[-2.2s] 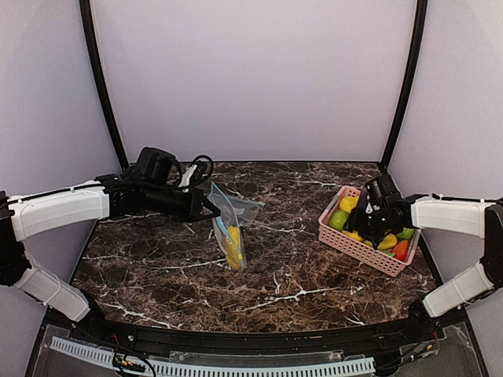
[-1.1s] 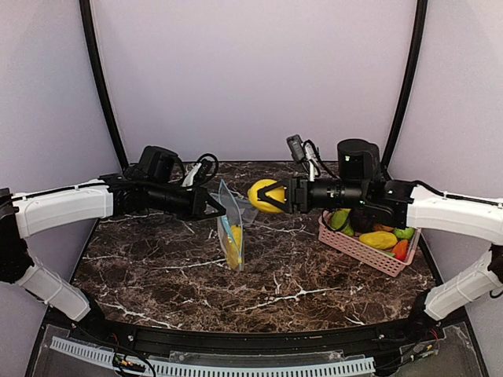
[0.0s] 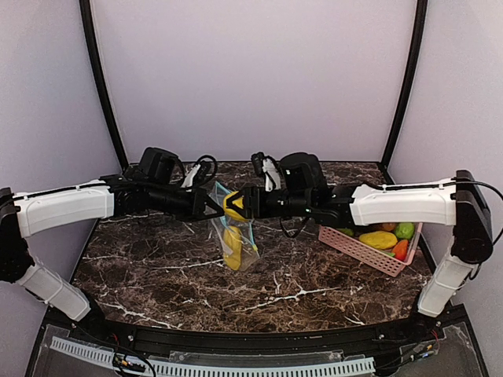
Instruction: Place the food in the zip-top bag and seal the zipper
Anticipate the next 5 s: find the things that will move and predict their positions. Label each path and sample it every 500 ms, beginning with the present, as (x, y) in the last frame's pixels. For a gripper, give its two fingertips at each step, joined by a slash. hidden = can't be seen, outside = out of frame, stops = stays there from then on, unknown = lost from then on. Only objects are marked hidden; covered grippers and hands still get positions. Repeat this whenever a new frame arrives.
clear zip-top bag: (234, 229) (232, 234) (228, 239) (228, 236) (229, 234) (228, 231) stops
yellow corn cob: (232, 248) (230, 252) (221, 256) (220, 257) (219, 257) (223, 253) (228, 248) stops
yellow lemon: (238, 206) (240, 216) (234, 247) (232, 255) (231, 257) (232, 253) (235, 248) stops
left gripper: (224, 212)/(224, 214) (225, 214)/(225, 217) (223, 217)/(223, 220) (223, 218)/(223, 220) (219, 217)/(219, 219) (216, 215)/(216, 218) (214, 214)/(214, 216) stops
right gripper: (226, 202)/(231, 208) (227, 212)/(230, 220) (221, 212)/(224, 227) (228, 212)/(231, 221) (234, 212)/(236, 218) (244, 207)/(247, 214) (256, 199)/(260, 209) (295, 187)/(300, 196) (320, 195)/(331, 198) (342, 202)/(357, 200) (342, 203)/(358, 202)

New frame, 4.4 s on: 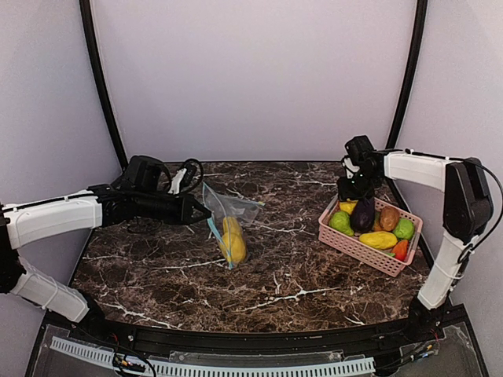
clear zip-top bag: (226, 227) (226, 229) (225, 231) (225, 231) (225, 231) (226, 231) (225, 230) (224, 229) (217, 221) (221, 228) (222, 229)
yellow corn cob: (229, 247) (229, 248) (229, 248) (229, 249) (229, 249) (229, 249) (229, 249) (226, 247) (209, 239) (216, 245) (217, 246)
yellow lemon: (234, 247) (233, 248) (233, 249) (233, 249) (233, 250) (233, 250) (232, 249) (229, 248) (215, 243) (222, 250) (223, 251)
round yellow fruit: (349, 207) (350, 208) (350, 210) (350, 208) (349, 207) (349, 206) (349, 207) (348, 204) (344, 183) (307, 177) (246, 199)
left gripper: (211, 214)/(211, 216) (211, 215)/(211, 217) (210, 216)/(210, 218) (210, 216)/(210, 219) (211, 217)/(211, 219) (212, 217)/(212, 219) (213, 215)/(213, 218) (213, 214)/(213, 216) (216, 204)/(216, 206) (220, 211)/(220, 213) (222, 213)/(222, 215)
right gripper: (342, 202)/(357, 200) (342, 203)/(358, 201) (342, 205)/(358, 203) (341, 204)/(358, 202) (342, 200)/(357, 199) (343, 198)/(355, 198) (342, 210)/(357, 208) (341, 206)/(354, 207) (338, 179)/(345, 188) (304, 172)/(310, 179) (246, 192)/(251, 197)

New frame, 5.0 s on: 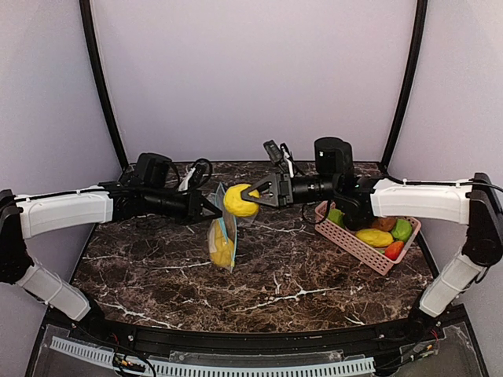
yellow corn cob: (217, 246) (214, 246) (211, 245) (207, 245) (205, 246) (204, 246) (217, 245) (231, 246) (228, 251) stops
yellow lemon: (223, 251) (224, 251) (225, 251) (226, 252) (225, 252) (223, 252) (230, 249) (236, 246) (233, 251) stops
round yellow fruit: (241, 200) (237, 204) (233, 208) (231, 218) (227, 225) (222, 225) (222, 222) (223, 221) (221, 226) stops
left gripper: (222, 213)/(222, 215) (221, 214)/(221, 217) (220, 216)/(220, 218) (219, 215)/(219, 217) (217, 213)/(217, 216) (214, 212)/(214, 215) (210, 209)/(210, 212) (208, 210)/(203, 215) (214, 215)/(200, 228) (213, 213)/(204, 224) (210, 215)/(209, 218)
right gripper: (241, 193)/(247, 199) (235, 198)/(241, 203) (229, 203)/(235, 207) (225, 209)/(231, 213) (228, 206)/(234, 211) (236, 212)/(240, 216) (236, 220)/(239, 223) stops

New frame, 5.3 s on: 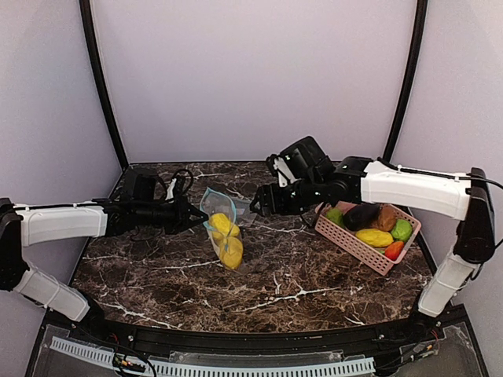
long yellow squash: (374, 237) (374, 237) (374, 237) (372, 237) (369, 235) (368, 236) (368, 238) (367, 240) (372, 236) (384, 214) (324, 201)
dark purple eggplant: (362, 214) (362, 214) (362, 214) (361, 214) (358, 210) (355, 210) (351, 215) (349, 217) (349, 223) stops
smooth green pear: (334, 219) (334, 219) (334, 219) (334, 219) (334, 219) (334, 223) (335, 233) stops
brown potato: (386, 219) (386, 219) hidden hidden hidden hidden hidden hidden (387, 219) (387, 226) (385, 237)
right gripper: (250, 207)/(256, 213) (343, 221)/(351, 229) (374, 228)/(393, 243) (370, 227)/(389, 246) (369, 225)/(385, 245) (370, 225)/(384, 245) (372, 227)/(387, 248) (368, 229)/(382, 251) (377, 225)/(388, 249) (385, 203)/(397, 218) (318, 185)/(332, 202)

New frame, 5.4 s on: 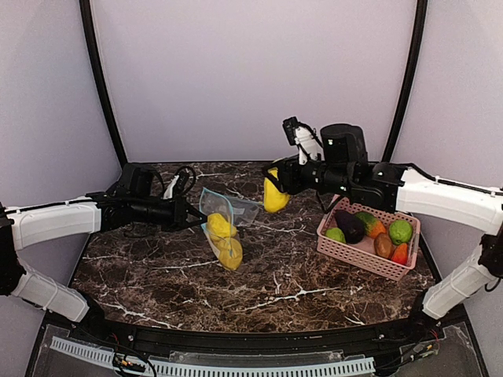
clear zip-top bag: (222, 229) (222, 230) (223, 230) (223, 230) (223, 230) (220, 231) (217, 232) (216, 232) (212, 232) (208, 236) (211, 242)
yellow corn cob: (226, 253) (226, 254) (225, 254) (223, 255) (220, 257) (217, 259) (215, 261) (215, 261) (212, 259) (214, 262) (219, 265)
round yellow fruit: (219, 225) (221, 231) (221, 236) (219, 237) (215, 235) (208, 236) (201, 238) (200, 238) (196, 237) (194, 241) (196, 245)
long yellow squash: (276, 190) (239, 206) (221, 219) (222, 224) (222, 222) (219, 223) (215, 225) (215, 225) (211, 223) (202, 230) (203, 237)
left gripper: (207, 218)/(207, 220) (208, 218)/(208, 220) (208, 218)/(208, 220) (208, 217)/(208, 220) (208, 217)/(208, 219) (207, 216)/(207, 219) (205, 216)/(205, 218) (204, 215)/(204, 218) (200, 215)/(200, 218) (188, 198)/(194, 209) (216, 207)/(220, 222)
right gripper: (263, 170)/(280, 189) (221, 191)/(240, 206) (201, 202)/(220, 216) (206, 204)/(223, 217) (218, 216)/(233, 225) (230, 221)/(244, 230) (239, 228)/(255, 237) (236, 238)/(248, 248) (237, 235)/(241, 239) (232, 235)/(235, 239) (234, 236)/(236, 239)

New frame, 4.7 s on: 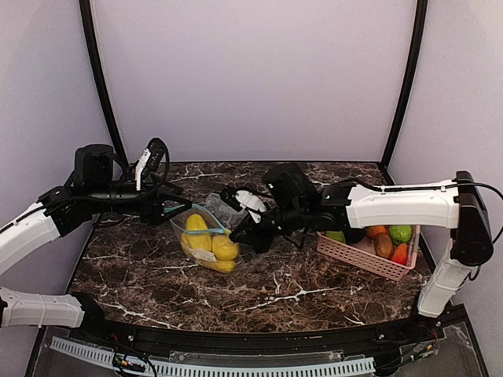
clear zip-top bag: (206, 237) (213, 243) (216, 245) (218, 247) (219, 250) (219, 251) (218, 251) (222, 251) (230, 249) (240, 246) (246, 244)
yellow corn cob: (215, 263) (221, 265) (225, 266) (225, 268) (224, 270) (223, 272) (228, 271) (236, 269) (246, 266) (256, 261) (263, 258)
yellow lemon: (225, 247) (231, 248) (235, 248) (235, 251) (235, 254) (235, 255) (238, 253) (245, 251) (254, 246) (264, 241) (270, 238)
round yellow fruit: (193, 243) (197, 246) (200, 247) (201, 248) (201, 249) (201, 250) (199, 253) (204, 258) (212, 259) (222, 259) (229, 258)
long yellow squash: (198, 233) (205, 239) (208, 241) (209, 242) (210, 244) (210, 244) (209, 246) (216, 249) (225, 249) (235, 247) (241, 245)
left gripper: (183, 190)/(191, 206) (228, 213)/(230, 227) (240, 219)/(240, 229) (243, 224)/(243, 231) (245, 228)/(244, 232) (246, 231)/(245, 234) (247, 231)/(246, 235) (246, 230)/(245, 234) (244, 230)/(244, 233) (242, 230)/(241, 233) (240, 230)/(239, 233)
right gripper: (229, 236)/(233, 240) (236, 235)/(238, 239) (239, 235)/(242, 238) (241, 235)/(243, 239) (242, 237)/(244, 241) (243, 238)/(245, 241) (246, 238)/(249, 241) (256, 234)/(258, 237) (265, 226)/(267, 230) (275, 219)/(277, 222) (282, 216)/(284, 219)

